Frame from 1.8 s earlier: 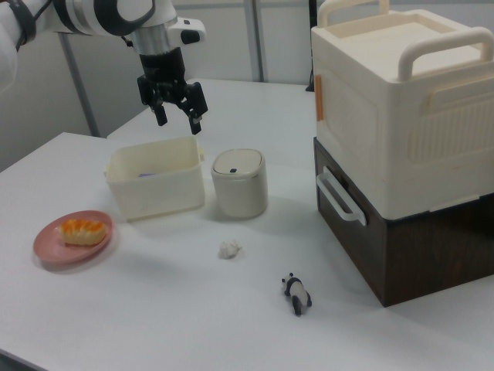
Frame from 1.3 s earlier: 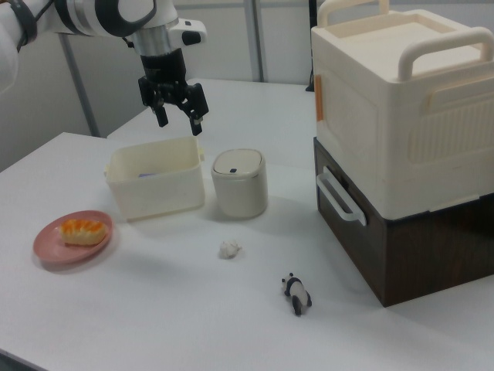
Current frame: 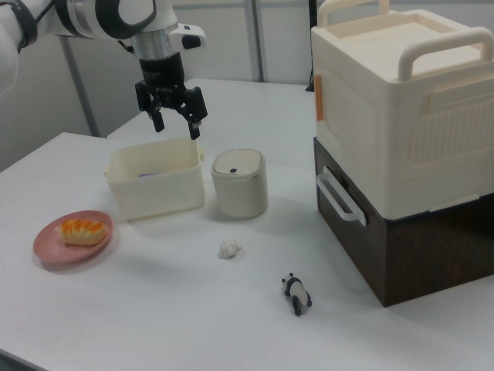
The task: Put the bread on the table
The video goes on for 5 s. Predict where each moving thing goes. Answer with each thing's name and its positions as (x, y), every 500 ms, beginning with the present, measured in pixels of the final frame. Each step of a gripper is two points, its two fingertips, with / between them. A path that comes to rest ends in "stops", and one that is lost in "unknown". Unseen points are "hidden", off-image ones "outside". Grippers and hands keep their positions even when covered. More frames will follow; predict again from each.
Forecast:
gripper: (196, 138)/(163, 132) (193, 141)/(160, 135) (191, 144)/(158, 138) (172, 155)/(145, 147) (120, 182)/(99, 170) (103, 201)/(91, 185) (87, 228)/(81, 214) (86, 226)/(81, 212) (79, 233)/(74, 220) (82, 237)/(78, 227) (85, 233)/(84, 232)

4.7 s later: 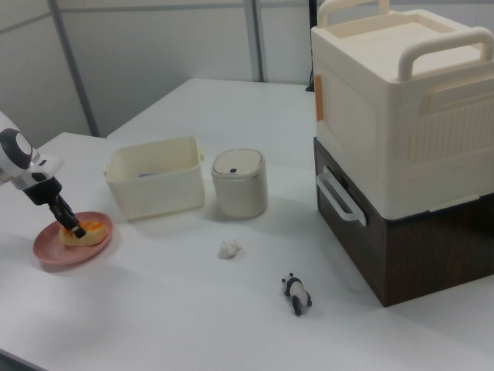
orange-topped bread roll: (83, 233) (88, 225) (94, 217) (126, 218) (172, 225) (161, 237) (155, 248) (154, 253) stops
gripper: (83, 236)/(80, 229) (87, 232)/(86, 231) (90, 220)/(88, 220) (129, 213)/(126, 213) (175, 226)/(172, 226) (165, 241)/(163, 241) (161, 241)/(149, 242) (175, 223)/(147, 226) (194, 174)/(165, 170) (204, 148)/(175, 142) (209, 138)/(181, 128)

